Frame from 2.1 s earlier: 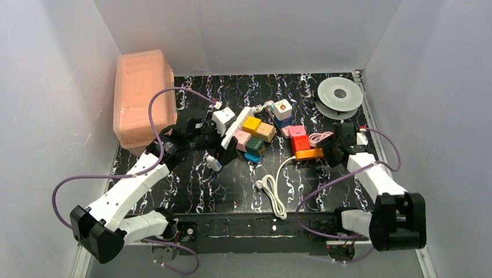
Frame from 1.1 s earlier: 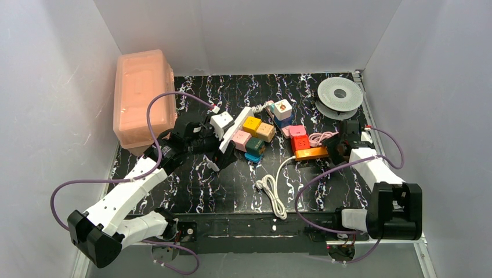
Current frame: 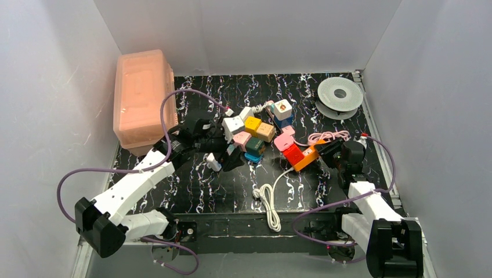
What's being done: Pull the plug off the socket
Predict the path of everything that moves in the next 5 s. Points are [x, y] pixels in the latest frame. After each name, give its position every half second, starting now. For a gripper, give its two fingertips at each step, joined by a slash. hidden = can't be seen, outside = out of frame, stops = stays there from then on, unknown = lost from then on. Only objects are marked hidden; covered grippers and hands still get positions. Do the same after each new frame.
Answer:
orange power strip: [309, 156] [301, 153] [293, 154] [290, 152] [288, 153] [285, 154] [277, 155] [270, 157] [291, 158] [316, 158] [321, 159]
red cube socket: [293, 154] [285, 156] [277, 160] [274, 158] [272, 159] [267, 159] [260, 161] [254, 164] [251, 164] stops
small pink plug: [284, 142] [274, 146] [264, 151] hidden hidden hidden [247, 153] [241, 158] [236, 158] [231, 158] [230, 159]
coiled white cord: [268, 203] [266, 208] [264, 213] [264, 214] [264, 214] [264, 215] [264, 217] [264, 219] [268, 211] [273, 202] [277, 200]
robot's left gripper: [235, 143]/[245, 163] [264, 148]/[261, 175] [283, 157]/[271, 180] [282, 160]/[268, 179] [280, 159]/[266, 176] [277, 161]/[268, 171] [269, 160]/[260, 171] [261, 164]/[253, 176] [260, 170]/[251, 180] [262, 171]/[253, 181] [253, 162]/[246, 175]
robot's right gripper: [316, 145]/[320, 151] [306, 143]/[310, 147] [297, 146]/[301, 148] [292, 145]/[297, 147] [290, 145]/[295, 146] [290, 147]/[296, 148] [287, 146]/[292, 147] [280, 149]/[285, 150] [275, 149]/[280, 150] [287, 148]/[294, 149] [342, 151]/[347, 157]

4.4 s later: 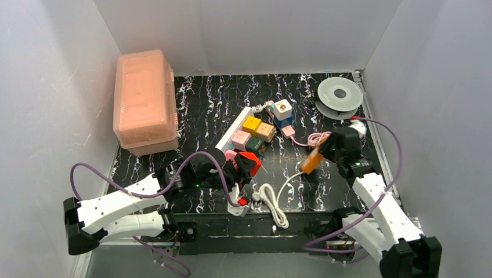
orange power strip: [315, 158] [321, 159] [326, 160] [329, 159] hidden hidden hidden hidden hidden [337, 156] [336, 156]
coiled white cord: [273, 203] [277, 200] [281, 197] stops
robot's left gripper: [256, 165]/[248, 177] [251, 162]/[245, 175] [253, 172]/[246, 183] [257, 161]/[253, 174] [254, 163]/[250, 175] [254, 168]/[250, 178] [253, 167]/[248, 178] [245, 155]/[240, 179] [234, 154]/[231, 185] [234, 152]/[232, 182] [234, 156]/[233, 180]
robot's right gripper: [324, 146]/[331, 150] [344, 154]/[348, 160] [330, 144]/[340, 159] [289, 125]/[294, 122] [265, 164]/[260, 144] [251, 172]/[247, 152] [244, 175]/[242, 160] [251, 170]/[254, 154] [255, 179]/[257, 160] [250, 183]/[250, 163] [244, 179]/[247, 159]

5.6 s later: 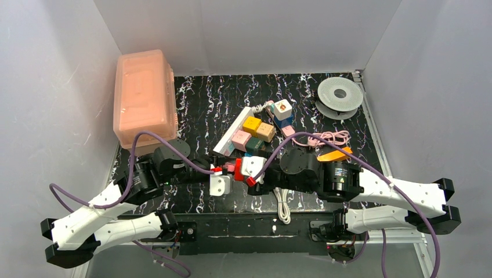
red cube socket: [244, 170] [244, 170] [247, 171] [250, 172] hidden hidden [334, 170] [340, 178] [337, 180] stops
robot's left gripper: [237, 160]/[237, 172] [238, 159]/[237, 176] [238, 165]/[237, 170] [238, 162]/[238, 167] [224, 162]/[223, 166] [206, 163]/[207, 166] [202, 173]/[204, 176] [201, 178]/[203, 181] [198, 175]/[204, 190] [202, 156]/[212, 178] [205, 146]/[217, 168]
robot's right gripper: [243, 179]/[246, 159] [243, 181]/[246, 161] [245, 181]/[248, 161] [258, 180]/[263, 161] [276, 176]/[284, 159] [306, 151]/[322, 152] [330, 167]/[341, 178] [336, 170]/[346, 183] [332, 173]/[342, 185] [327, 173]/[340, 188] [334, 154]/[348, 170]

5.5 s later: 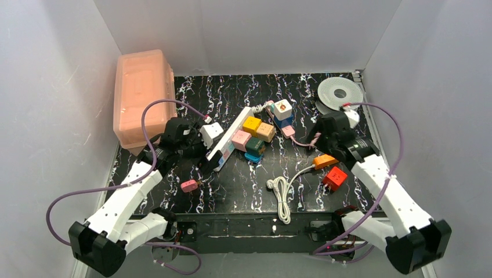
dark green cube socket: [255, 147] [255, 147] [256, 147] [257, 148] [258, 150] [258, 151] [256, 153] stops
small blue plug: [253, 157] [253, 157] [254, 157] [255, 159] [254, 160] [253, 161] [251, 164] [248, 165] stops
tan cube socket: [265, 132] [265, 132] [266, 132] [267, 134] [268, 136] [267, 136] [266, 140] [265, 143] stops
robot's left gripper: [206, 145]/[219, 164] [210, 149]/[223, 164] [216, 156]/[226, 165] [220, 155]/[227, 159] [220, 154]/[225, 156] [219, 153]/[224, 156] stops
robot's right gripper: [309, 138]/[328, 148] [291, 131]/[311, 137] [293, 133]/[313, 137] [293, 132]/[313, 136] [291, 133]/[311, 136] [284, 136]/[303, 138] [247, 143]/[264, 136] [238, 150]/[253, 141] [234, 150]/[248, 141] [233, 152]/[243, 146] [236, 153]/[246, 146]

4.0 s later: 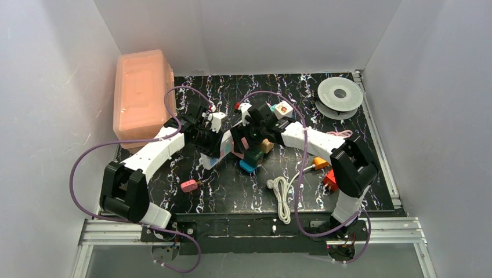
pink cube socket: [241, 145] [242, 146] [243, 146] [254, 150] [260, 154] [267, 155] [273, 144] [261, 131] [250, 133] [258, 118] hidden
dark green cube socket: [253, 156] [254, 156] [255, 157] [264, 163] [271, 168] [278, 170] [281, 161] [269, 154] [259, 154] [259, 140] [260, 153]
small blue plug: [247, 166] [248, 167] [249, 167] [257, 174] [263, 178] [268, 179] [267, 166] [253, 156] [244, 159] [244, 141] [249, 155]
robot's left gripper: [215, 154]/[220, 156] [215, 153]/[220, 155] [215, 153]/[220, 156] [211, 147]/[216, 150] [213, 142]/[219, 146] [209, 126]/[226, 136] [206, 105]/[223, 125] [235, 135]/[236, 165] [240, 152]/[237, 175] [234, 128]/[241, 156] [233, 126]/[244, 158]
robot's right gripper: [234, 150]/[248, 140] [233, 152]/[243, 145] [236, 153]/[246, 146] [243, 158]/[254, 152] [249, 151]/[260, 145] [260, 159]/[273, 154] [262, 143]/[274, 139] [247, 132]/[255, 127] [239, 134]/[245, 130] [249, 113]/[259, 113] [252, 105]/[266, 105]

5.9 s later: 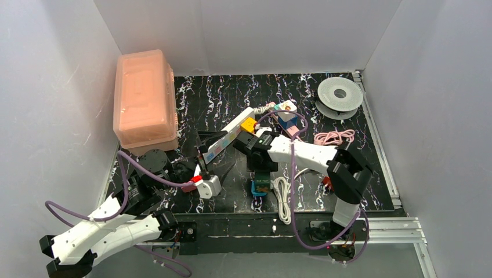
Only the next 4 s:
dark green cube socket: [262, 182] [246, 176] [245, 177] [245, 177] [245, 177] [245, 177] [245, 177] [244, 175] [243, 171]
small blue plug: [258, 189] [240, 181] [239, 180] [239, 180] [239, 180] hidden hidden hidden hidden
robot's left gripper: [229, 132]/[236, 161] [225, 135]/[232, 164] [225, 138]/[231, 167] [224, 140]/[230, 169] [234, 157]/[242, 182] [238, 168]/[251, 187] [240, 170]/[257, 184] [231, 172]/[247, 186] [221, 166]/[240, 179]
robot's right gripper: [256, 169]/[271, 169] [243, 162]/[257, 164] [242, 160]/[258, 162] [258, 140]/[273, 141] [264, 154]/[273, 154] [270, 141]/[280, 142] [284, 139]/[294, 141] stops

